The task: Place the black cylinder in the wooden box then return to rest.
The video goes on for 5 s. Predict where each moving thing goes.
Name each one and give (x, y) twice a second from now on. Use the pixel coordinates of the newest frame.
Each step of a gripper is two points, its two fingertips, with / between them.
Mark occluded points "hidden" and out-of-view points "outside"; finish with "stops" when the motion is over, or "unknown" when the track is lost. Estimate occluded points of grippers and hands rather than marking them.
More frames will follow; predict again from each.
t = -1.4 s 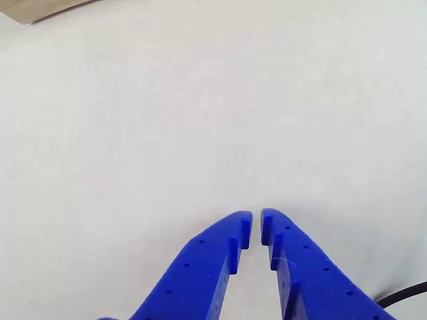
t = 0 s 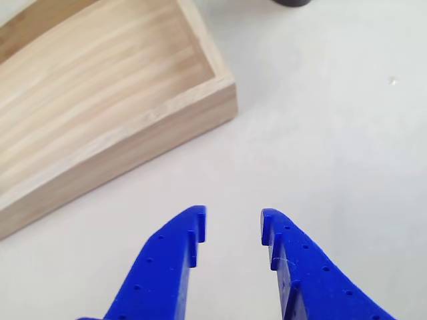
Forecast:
black cylinder: (292, 1) (252, 49) (212, 97) (178, 145) (171, 188) (165, 208) (183, 240) (206, 246) (209, 233) (200, 221) (193, 213)
blue gripper: (202, 208)/(266, 211) (175, 208)/(266, 211) (148, 208)/(266, 211) (126, 207)/(266, 211) (126, 207)/(266, 211) (126, 207)/(266, 211) (125, 207)/(266, 211) (125, 207)/(266, 211) (124, 207)/(266, 211) stops

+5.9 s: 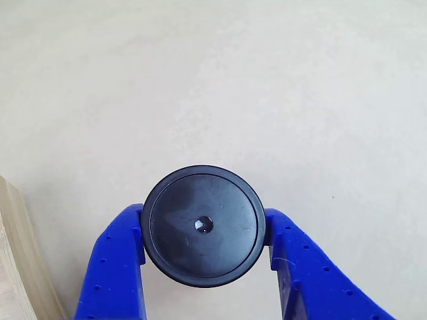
black cylinder: (204, 227) (204, 227) (204, 227) (204, 227) (204, 227) (204, 227) (204, 227) (202, 228) (201, 230) (200, 231) (179, 252)
blue gripper: (139, 207)/(267, 211) (139, 207)/(267, 211) (139, 207)/(267, 211) (139, 207)/(267, 211) (139, 207)/(267, 211) (139, 207)/(267, 211) (139, 207)/(267, 211) (133, 207)/(266, 211) (126, 207)/(266, 211) (118, 207)/(266, 211) (116, 207)/(266, 211)

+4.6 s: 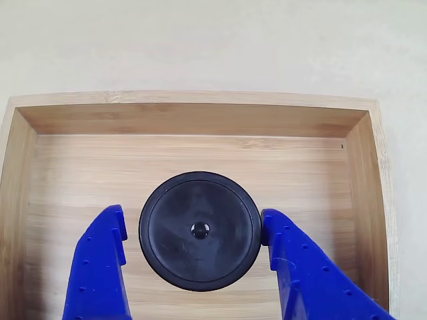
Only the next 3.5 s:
black cylinder: (199, 231) (182, 248) (207, 211) (216, 129) (203, 35) hidden hidden hidden
blue gripper: (117, 207)/(266, 211) (116, 207)/(266, 211) (122, 208)/(266, 211) (175, 208)/(266, 211) (248, 213)/(266, 211) (250, 214)/(266, 211) (248, 214)/(266, 211) (241, 212)/(266, 211)

